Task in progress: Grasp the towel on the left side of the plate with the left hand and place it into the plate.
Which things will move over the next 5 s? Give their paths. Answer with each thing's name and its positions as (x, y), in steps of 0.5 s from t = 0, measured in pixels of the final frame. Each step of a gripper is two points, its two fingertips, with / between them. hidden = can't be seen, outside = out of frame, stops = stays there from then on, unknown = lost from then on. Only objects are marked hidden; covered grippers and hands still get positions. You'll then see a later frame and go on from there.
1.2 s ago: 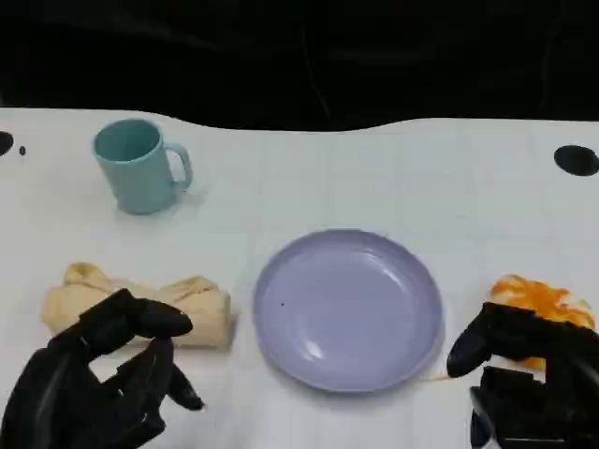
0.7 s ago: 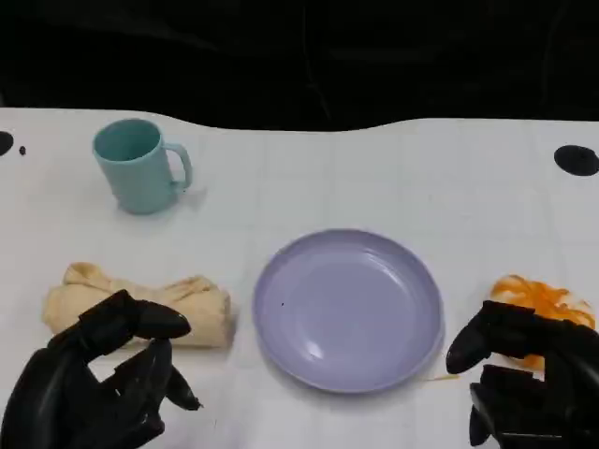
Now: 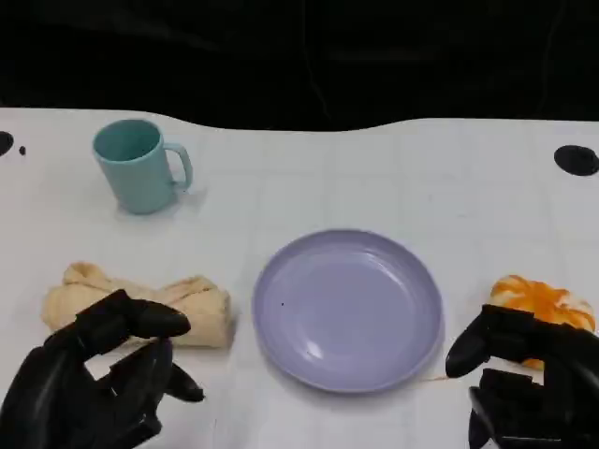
rolled beige towel: (138, 311) (138, 311) (138, 311) (138, 311) (138, 312) (139, 306) (177, 271) (263, 250) (315, 275) (330, 311) (330, 311)
left black three-fingered gripper: (164, 340)/(188, 326) (158, 344)/(179, 277) (153, 348)/(170, 228) (141, 344)/(166, 251) (146, 342)/(167, 278) (154, 333)/(172, 280) (191, 302)/(208, 244) (275, 282)/(294, 223) (318, 301)/(344, 222) (319, 328)/(354, 220) (307, 318)/(337, 202)
right black three-fingered gripper: (472, 389)/(450, 374) (469, 392)/(448, 376) (467, 395)/(446, 378) (466, 398)/(445, 380) (467, 403)/(446, 385) (469, 408)/(449, 390) (468, 408)/(448, 390) (467, 407)/(447, 390) (464, 407)/(444, 390) stops

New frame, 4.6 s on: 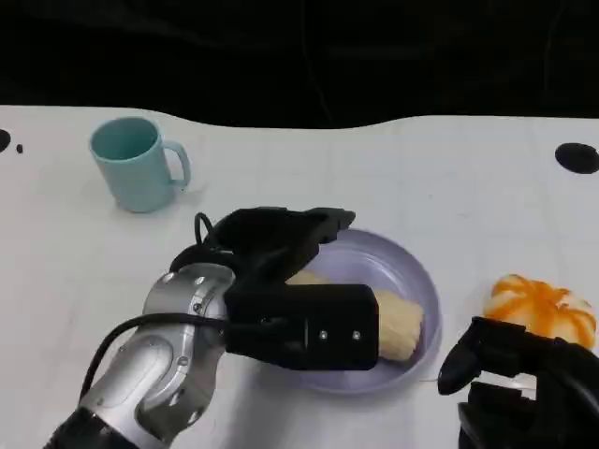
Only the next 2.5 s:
left black three-fingered gripper: (316, 327)/(354, 217) (305, 315)/(333, 198) (277, 306)/(302, 207) (219, 313)/(248, 270) (171, 347)/(182, 345) (160, 366)/(169, 361)

